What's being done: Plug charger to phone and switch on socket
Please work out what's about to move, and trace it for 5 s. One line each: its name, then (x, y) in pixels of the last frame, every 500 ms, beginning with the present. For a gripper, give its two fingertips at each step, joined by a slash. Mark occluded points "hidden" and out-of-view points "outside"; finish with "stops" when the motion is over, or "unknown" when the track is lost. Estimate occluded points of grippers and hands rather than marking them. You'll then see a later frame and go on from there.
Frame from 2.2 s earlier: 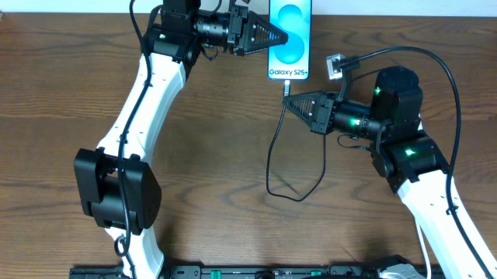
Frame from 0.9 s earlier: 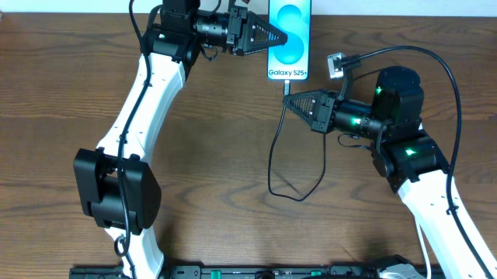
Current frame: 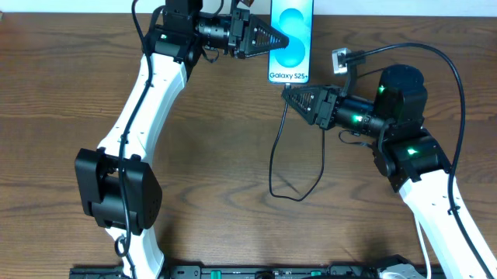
blue-screen smartphone: (290, 39) (276, 47) (266, 98) (274, 113) (276, 125) (274, 128) (273, 130) (272, 133) stops
black charging cable: (321, 143) (320, 146) (322, 163) (331, 170) (334, 174) stops
robot's left gripper: (288, 44)/(288, 44) (274, 54)/(274, 53) (264, 100)/(265, 99) (272, 119)/(273, 119) (274, 128)/(275, 127) (271, 128)/(271, 127) (270, 134)/(271, 134) (266, 137)/(274, 134) (256, 135)/(279, 128) (236, 133)/(263, 127) (186, 95)/(221, 90)
robot's right gripper: (281, 91)/(290, 91) (284, 107)/(307, 112) (295, 111)/(325, 120) (295, 115)/(326, 124) (294, 116)/(325, 126) (294, 116)/(325, 126) (294, 117)/(325, 127) (294, 120)/(325, 129) (309, 133)/(345, 145) (324, 137)/(363, 150) (337, 132)/(375, 149)

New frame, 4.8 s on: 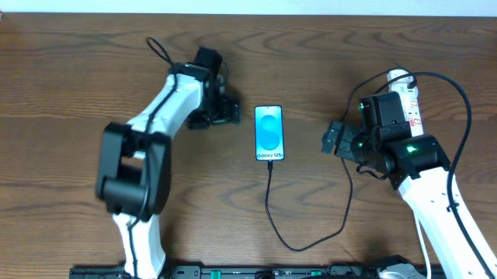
robot's left gripper: (205, 122)/(236, 119) (177, 88)/(213, 82) stops
robot's right gripper: (327, 135)/(366, 149) (376, 102)/(414, 124) (439, 87)/(469, 117) (423, 95)/(446, 124) (419, 97)/(439, 126) (419, 97)/(440, 126) (419, 98)/(440, 127) (418, 97)/(438, 126) (417, 98)/(437, 127) (415, 98)/(435, 127) (405, 104)/(426, 133)

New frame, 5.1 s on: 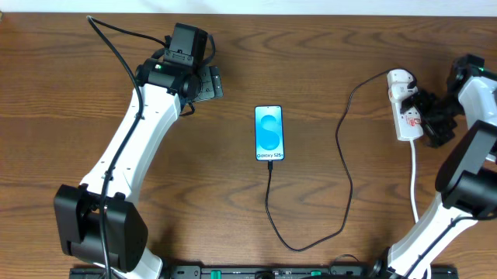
robot's right gripper: (405, 109)/(427, 138) (431, 109)/(460, 143) (384, 154)/(419, 182) (381, 173)/(417, 201) (381, 174)/(417, 202) (369, 160)/(405, 173) (355, 158)/(398, 155) stops

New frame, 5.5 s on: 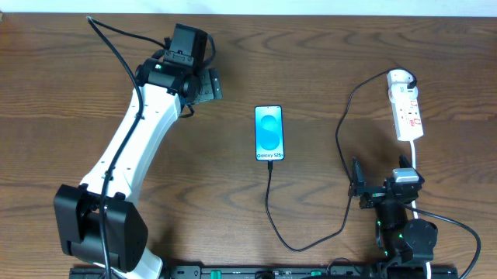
robot's left gripper: (175, 92)/(211, 87) (168, 106)/(206, 103) (171, 121)/(207, 132) (155, 144)/(191, 152) (157, 151)/(192, 160) (155, 158)/(190, 166) (147, 157)/(184, 162) (140, 156)/(178, 160) (137, 156)/(176, 159) stops

